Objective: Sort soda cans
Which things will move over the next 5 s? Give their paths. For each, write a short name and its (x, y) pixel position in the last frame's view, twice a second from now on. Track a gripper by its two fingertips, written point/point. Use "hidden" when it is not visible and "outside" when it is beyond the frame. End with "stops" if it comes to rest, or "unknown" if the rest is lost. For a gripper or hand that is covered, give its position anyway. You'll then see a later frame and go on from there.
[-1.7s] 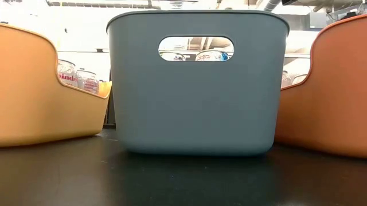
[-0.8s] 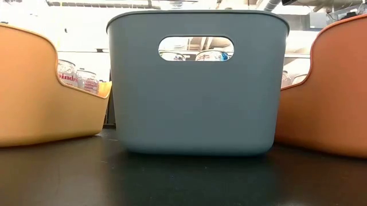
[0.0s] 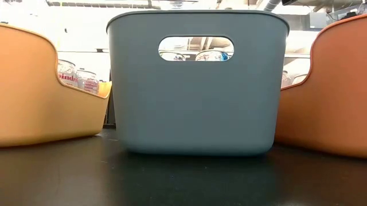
clear plastic bottle with blue label: hidden hidden hidden hidden (196, 2) (249, 13) (279, 25) (281, 23) (276, 27) (269, 31) (269, 33)
left gripper: outside outside outside outside outside (225, 19)/(240, 3) (258, 24)/(281, 6) (261, 22)/(284, 4) (257, 27)/(280, 9) (248, 33)/(274, 14) (248, 35)/(274, 16)

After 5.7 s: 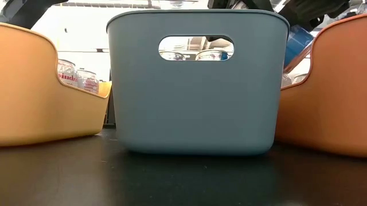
clear plastic bottle with blue label: (272, 34) (291, 45) (290, 30) (294, 30) (299, 30) (298, 33) (297, 35) (296, 36) (294, 36) (292, 37) (289, 47)
left gripper: (249, 35)/(276, 16) (252, 17)/(281, 2) outside outside outside (257, 20)/(265, 6) (255, 16)/(263, 3) (264, 16)/(280, 4) (281, 23)/(309, 7) (279, 26)/(306, 12) (275, 39)/(300, 32)
right gripper: (265, 27)/(282, 40) (280, 41)/(297, 48) (288, 16)/(304, 29) (292, 16)/(305, 29) (295, 16)/(307, 29) (291, 22)/(305, 33) (289, 24)/(303, 35) (287, 25)/(302, 35) (286, 24)/(302, 34) (286, 21)/(303, 32) outside

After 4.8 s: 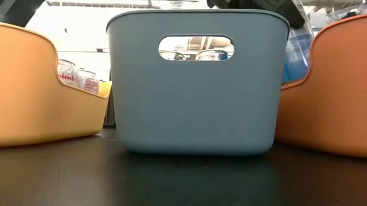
clear plastic bottle with blue label: (290, 42) (289, 56) (288, 75) (288, 76) (290, 83) (292, 90) (294, 94) stops
left gripper: (276, 33)/(302, 24) (274, 47)/(298, 43) (272, 65)/(299, 64) (272, 66)/(299, 65) (259, 51)/(283, 49) (246, 36)/(267, 33) (238, 27)/(258, 23) outside outside outside (1, 61)/(10, 58)

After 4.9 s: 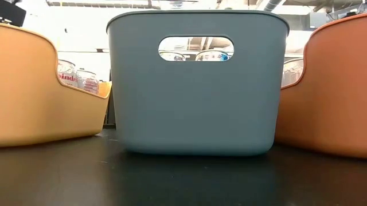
yellow plastic bin: (46, 89) (46, 86) (53, 93) (57, 82) (60, 80) (65, 79) (69, 78) (73, 78) stops
blue-gray plastic bin: (197, 82) (197, 82) (197, 82) (197, 82) (197, 82) (210, 82) (221, 82) (228, 83) stops
orange plastic bin: (323, 91) (323, 91) (323, 91) (323, 91) (323, 91) (323, 91) (325, 91) (329, 90) stops
white Spindrift can: (63, 94) (63, 93) (62, 92) (86, 92) (92, 92) (108, 93) (123, 93) (129, 94) stops
white Spindrift can: (87, 99) (87, 99) (99, 97) (114, 97) hidden hidden hidden hidden hidden hidden hidden
left gripper: (0, 60)/(9, 57) (3, 66)/(17, 63) (11, 77)/(28, 74) (26, 72)/(43, 69) (29, 72)/(46, 69) (30, 72)/(47, 69) (34, 71)/(51, 68) (44, 69)/(61, 66) (46, 30)/(65, 27) (41, 20)/(71, 17) (30, 51)/(63, 48)
right gripper: outside outside outside outside outside outside outside outside outside (298, 20)/(313, 11) (321, 38)/(340, 34)

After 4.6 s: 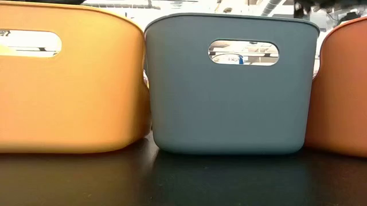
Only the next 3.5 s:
left gripper: (40, 20)/(72, 17) (28, 59)/(61, 56) (23, 78)/(57, 75) (23, 85)/(57, 82) stops
right gripper: (298, 20)/(313, 11) (327, 43)/(347, 40) (336, 55)/(360, 55) (333, 62)/(359, 62) (330, 65)/(356, 65) stops

